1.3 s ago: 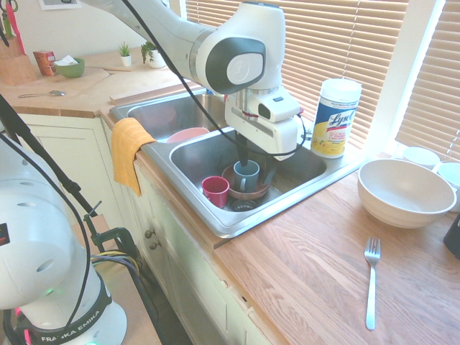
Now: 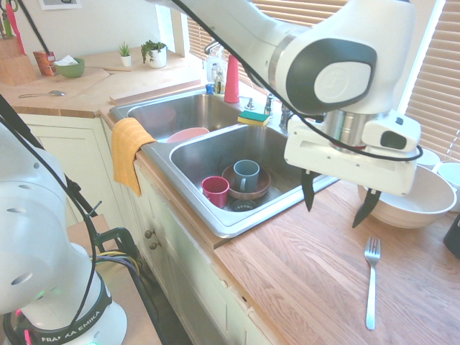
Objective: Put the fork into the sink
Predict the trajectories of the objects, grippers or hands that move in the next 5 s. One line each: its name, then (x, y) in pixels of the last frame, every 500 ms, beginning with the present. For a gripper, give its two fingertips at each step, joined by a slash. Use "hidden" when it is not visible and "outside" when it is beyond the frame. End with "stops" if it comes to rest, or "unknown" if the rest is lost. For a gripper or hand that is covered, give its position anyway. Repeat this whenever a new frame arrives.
silver fork: (372, 280) (372, 280) (372, 280) (372, 280) (372, 280) (373, 282) (371, 279) (384, 266) (393, 223) (328, 185) (275, 161)
gripper: (343, 212)/(303, 199) (376, 244)/(334, 227) (389, 263)/(347, 244) (388, 268)/(346, 249) (378, 268)/(349, 254) (371, 264)/(355, 257) (365, 263)/(364, 263) (375, 258)/(375, 258) (396, 199)/(395, 199) (318, 147)/(318, 147) (272, 149)/(272, 149)

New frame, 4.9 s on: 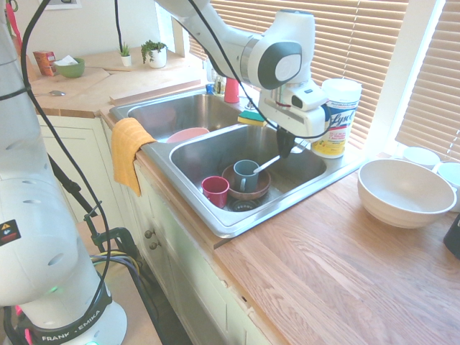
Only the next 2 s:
silver fork: (280, 157) (262, 171) (259, 188) (256, 196) (253, 205)
gripper: (280, 149)/(280, 149) (260, 161)/(260, 161) (256, 181)/(256, 181) (251, 194)/(251, 194) (250, 200)/(250, 200)

